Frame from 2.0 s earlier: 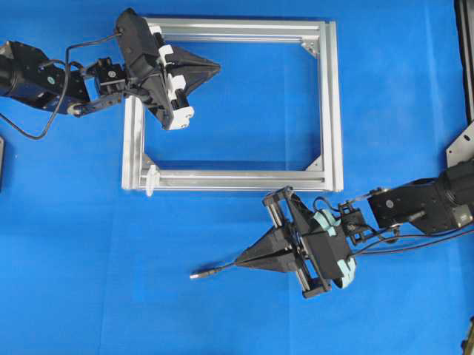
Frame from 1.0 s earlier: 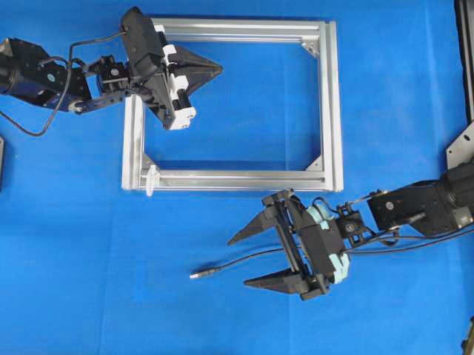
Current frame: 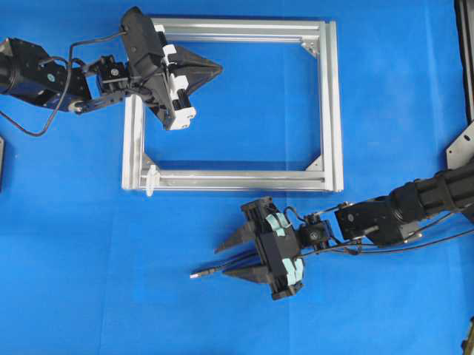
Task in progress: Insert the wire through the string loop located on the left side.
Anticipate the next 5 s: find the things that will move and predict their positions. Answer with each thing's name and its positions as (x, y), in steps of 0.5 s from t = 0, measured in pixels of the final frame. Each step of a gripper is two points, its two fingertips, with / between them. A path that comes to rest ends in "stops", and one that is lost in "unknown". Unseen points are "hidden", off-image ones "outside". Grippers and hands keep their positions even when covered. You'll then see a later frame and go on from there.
black wire with plug: (332, 251) (330, 251) (330, 249) (332, 249) (332, 249) (331, 243) (327, 213) (326, 205) (319, 206) (311, 210) (311, 208)
robot's right gripper: (222, 278)/(217, 256) (220, 270)/(220, 269) (223, 268)/(222, 267) (226, 267)/(225, 266) (226, 267)/(226, 266) (226, 267)/(226, 266) (219, 215)/(219, 214) (216, 189)/(216, 188) (204, 188)/(204, 188) (188, 189)/(188, 188) (188, 185)/(188, 184)

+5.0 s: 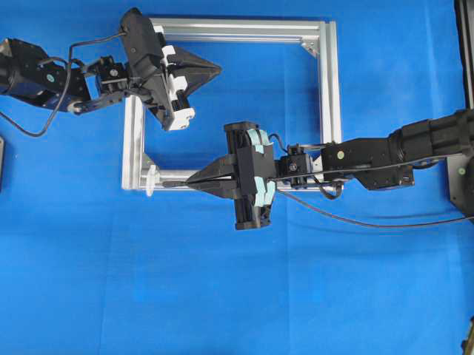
black wire with plug: (311, 208) (311, 208) (311, 208) (309, 208) (302, 208) (298, 209) stops
robot's left gripper: (217, 72)/(218, 75) (217, 73)/(218, 76) (217, 73)/(218, 76) (217, 72)/(218, 75) (217, 72)/(218, 75) (217, 72)/(218, 75) (217, 73)/(218, 76) (158, 68)/(160, 71) (112, 74)/(113, 77) (116, 106)/(117, 109) (107, 175)/(106, 178)
robot's right gripper: (188, 185)/(188, 184) (188, 185)/(188, 184) (188, 185)/(188, 184) (186, 185)/(186, 185) (165, 182)/(165, 181) (154, 179)/(154, 178) stops

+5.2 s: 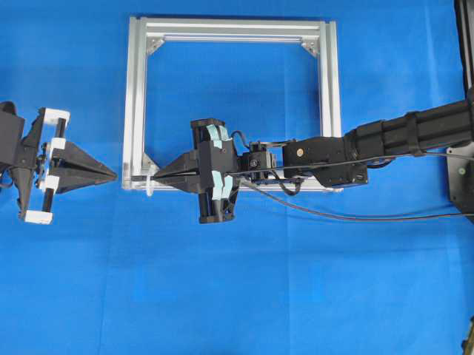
black wire with plug: (298, 209) (298, 209) (298, 209) (298, 209) (298, 209) (298, 209) (298, 209) (298, 209) (298, 209) (288, 209) (275, 211)
robot's left gripper: (107, 176)/(106, 180) (110, 159)/(105, 193) (114, 149)/(109, 198) (131, 155)/(127, 201) (132, 155)/(128, 201) (132, 155)/(129, 201) (131, 166)/(129, 190) (130, 174)/(129, 182) (130, 175)/(129, 182) (114, 173)/(113, 181) (84, 175)/(83, 182)
robot's right gripper: (154, 177)/(154, 177) (154, 177)/(154, 177) (154, 177)/(154, 177) (154, 177)/(154, 176) (154, 177)/(154, 176) (154, 177)/(154, 176) (154, 177)/(154, 176) (154, 176)/(154, 175) (156, 200)/(157, 152) stops

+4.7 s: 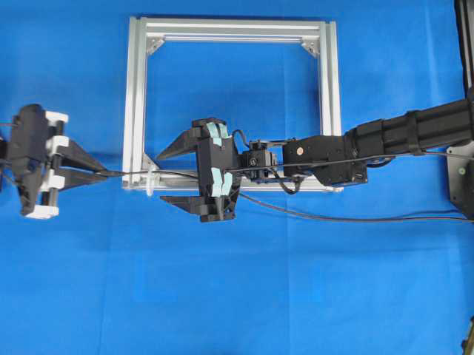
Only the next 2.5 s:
black wire with plug: (281, 210) (271, 212) (267, 216) (269, 216) (275, 215) (281, 214)
robot's left gripper: (99, 172)/(98, 179) (75, 175)/(74, 182) (68, 174)/(67, 181) (69, 171)/(68, 179) (72, 150)/(66, 194) (74, 144)/(66, 191)
robot's right gripper: (157, 200)/(159, 152) (157, 200)/(159, 152) (157, 202)/(158, 154) (157, 203)/(158, 155) (157, 203)/(158, 155) (153, 195)/(154, 142)

